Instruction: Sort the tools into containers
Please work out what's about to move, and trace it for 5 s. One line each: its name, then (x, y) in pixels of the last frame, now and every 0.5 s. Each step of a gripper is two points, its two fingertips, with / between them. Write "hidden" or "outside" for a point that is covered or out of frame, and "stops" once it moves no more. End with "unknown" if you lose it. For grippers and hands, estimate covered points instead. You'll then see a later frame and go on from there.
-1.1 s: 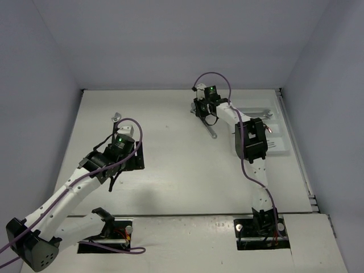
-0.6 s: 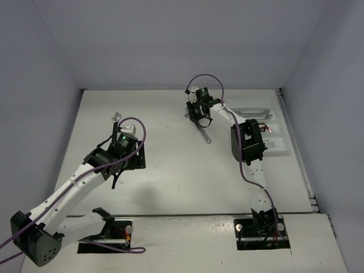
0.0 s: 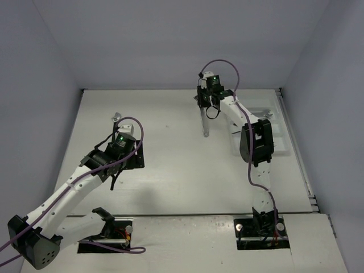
silver adjustable wrench: (202, 115) (226, 102) (236, 103) (238, 103) (238, 103) (243, 103) (249, 103) stops
black-handled adjustable wrench: (115, 127) (115, 127) (115, 127) (115, 127) (115, 127) (115, 127) (115, 127) (115, 127) (117, 128) (119, 130) (136, 131)
robot's left gripper: (125, 162)/(140, 161) (125, 162)/(140, 161) (125, 162)/(140, 161) (127, 161)/(142, 160) (128, 160)/(143, 159) (127, 160)/(143, 159) (127, 160)/(142, 159) (113, 141)/(127, 139) (106, 132)/(118, 131) (115, 131)/(116, 131) (142, 137)/(144, 137)
robot's right gripper: (199, 104)/(203, 103) (232, 90)/(235, 92) (257, 83)/(258, 85) (223, 93)/(230, 95) (214, 104)/(215, 104) (217, 109)/(218, 109) (231, 97)/(233, 98) (215, 101)/(220, 101) (214, 118)/(224, 119) (216, 122)/(226, 123) (198, 125)/(207, 126)

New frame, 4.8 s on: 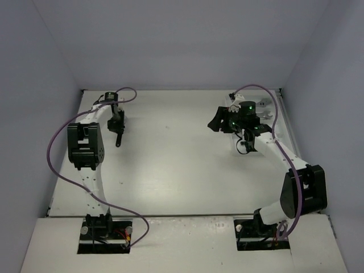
black-handled adjustable wrench: (121, 131) (160, 131) (171, 133) (172, 134) (177, 133) (201, 120) (238, 99) (248, 97) (247, 101) stops
robot's left gripper: (122, 133)/(124, 133) (161, 134)/(163, 134) (169, 135)/(171, 135) (171, 134)/(173, 134) (174, 134)/(176, 135) (167, 130)/(176, 131) (143, 142)/(155, 143) (127, 151)/(141, 151) (126, 148)/(141, 149) (118, 151)/(134, 152) (99, 154)/(119, 153)
robot's right gripper: (208, 125)/(218, 125) (185, 125)/(194, 126) (174, 123)/(181, 127) (174, 127)/(180, 132) (174, 128)/(178, 131) (187, 120)/(188, 121) (245, 92)/(245, 93) (252, 93)/(252, 99) (254, 88)/(257, 100) (257, 90)/(266, 101) (278, 107)/(304, 116)

